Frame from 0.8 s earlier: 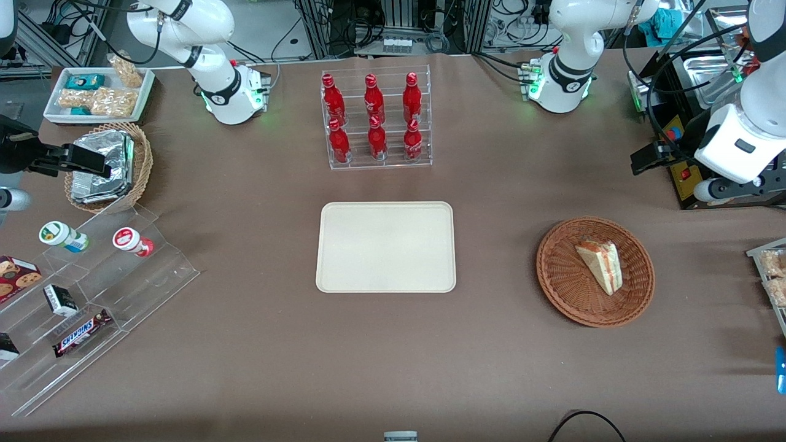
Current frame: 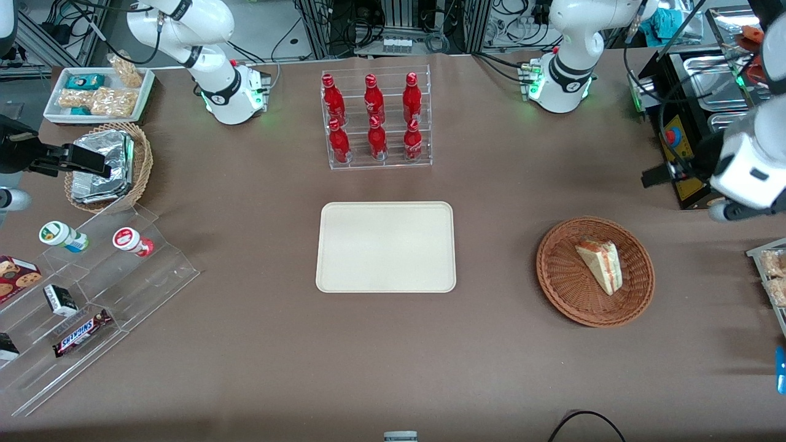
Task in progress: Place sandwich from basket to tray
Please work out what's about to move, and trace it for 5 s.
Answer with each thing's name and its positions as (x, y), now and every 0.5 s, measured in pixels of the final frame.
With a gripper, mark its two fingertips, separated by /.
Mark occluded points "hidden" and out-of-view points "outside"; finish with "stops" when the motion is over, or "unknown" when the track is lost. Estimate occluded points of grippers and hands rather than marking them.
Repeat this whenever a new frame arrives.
triangular sandwich: (601, 264) (601, 264) (601, 264) (601, 264) (601, 264) (601, 265) (602, 268) (603, 271) (559, 270) (505, 268) (446, 262)
gripper: (647, 183)/(693, 171) (649, 234)/(684, 219) (630, 249)/(659, 233) (619, 257)/(647, 243) (597, 259)/(624, 245) (591, 259)/(618, 246) (592, 258)/(608, 250) (597, 260)/(607, 256) (597, 265)/(603, 262) (532, 257)/(538, 256) (441, 240)/(446, 240)

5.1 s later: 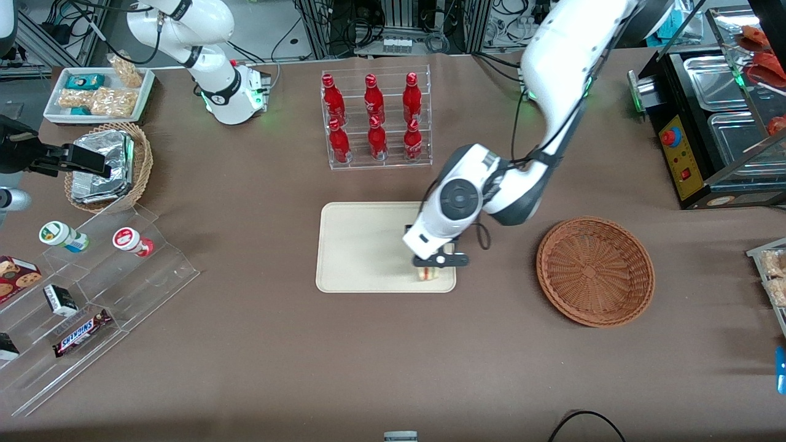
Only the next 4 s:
triangular sandwich: (426, 258) (399, 255) stops
gripper: (426, 238)/(431, 238) (395, 238)/(402, 238) (384, 242)/(409, 241) (393, 251)/(428, 248) (488, 242)/(530, 238) (612, 206)/(658, 205) (633, 188)/(682, 184) (636, 179)/(684, 165) (641, 154)/(691, 144)

